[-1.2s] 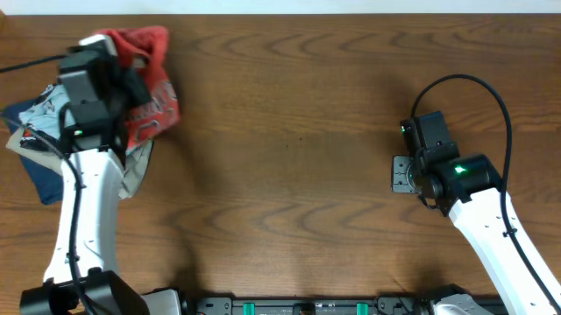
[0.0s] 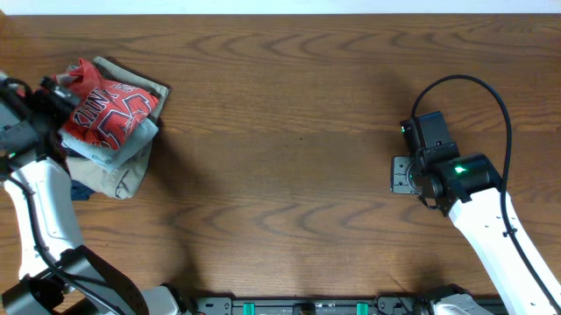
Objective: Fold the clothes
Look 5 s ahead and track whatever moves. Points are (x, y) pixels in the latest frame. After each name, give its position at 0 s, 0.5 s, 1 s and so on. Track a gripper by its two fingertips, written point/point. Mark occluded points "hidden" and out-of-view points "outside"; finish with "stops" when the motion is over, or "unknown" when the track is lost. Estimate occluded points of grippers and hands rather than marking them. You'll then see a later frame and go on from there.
robot's left gripper: (32, 115)/(62, 81) (153, 94)/(192, 82) (197, 184)/(237, 178) (170, 189)/(216, 183) (142, 204)/(195, 202) (139, 209)/(192, 208) stops
robot's right gripper: (398, 173)/(426, 174) (385, 161)/(420, 163) (369, 156)/(411, 160) (375, 186)/(419, 191) (409, 181)/(461, 185) (419, 192)/(472, 197) (419, 192)/(472, 197) (427, 189)/(480, 195) (419, 182)/(469, 182) (406, 178)/(455, 174) (410, 177)/(459, 175)

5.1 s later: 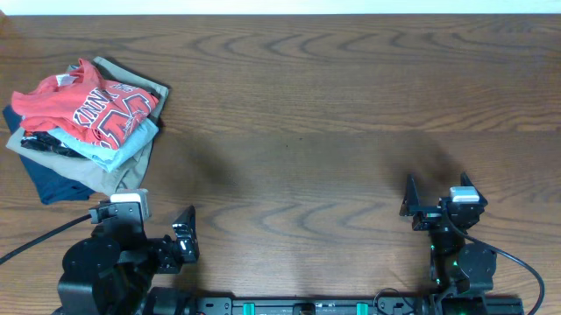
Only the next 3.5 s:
robot's left gripper: (140, 210)/(193, 208) (140, 210)/(193, 208) (138, 211)/(191, 209) (141, 211)/(189, 206) (146, 174)/(192, 170) (155, 179)/(200, 177) stops

